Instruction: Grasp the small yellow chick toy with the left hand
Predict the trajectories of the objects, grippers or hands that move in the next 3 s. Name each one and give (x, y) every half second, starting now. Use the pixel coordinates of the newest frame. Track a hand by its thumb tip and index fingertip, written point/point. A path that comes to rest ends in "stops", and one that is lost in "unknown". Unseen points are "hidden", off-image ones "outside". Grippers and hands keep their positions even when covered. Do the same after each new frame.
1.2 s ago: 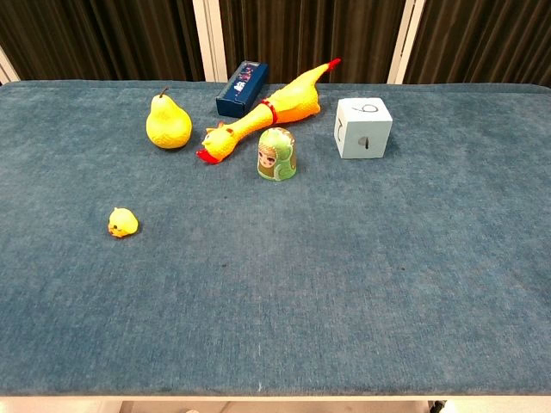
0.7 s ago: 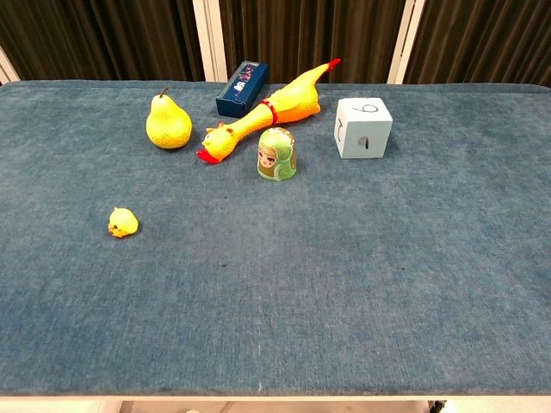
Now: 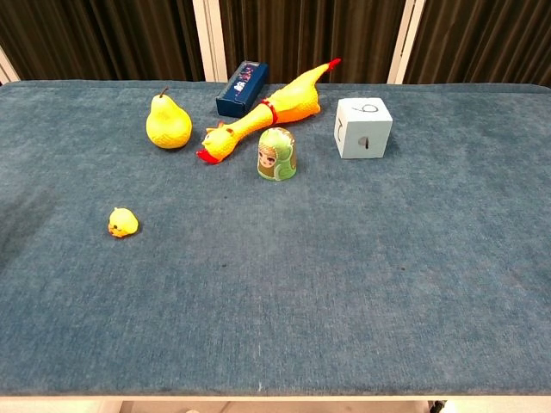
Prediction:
left robot hand: outside (46, 214)/(77, 158) (78, 235)/(104, 191) (114, 238)/(139, 199) (121, 239)/(142, 209) (117, 232)/(133, 210) (119, 230)/(133, 209)

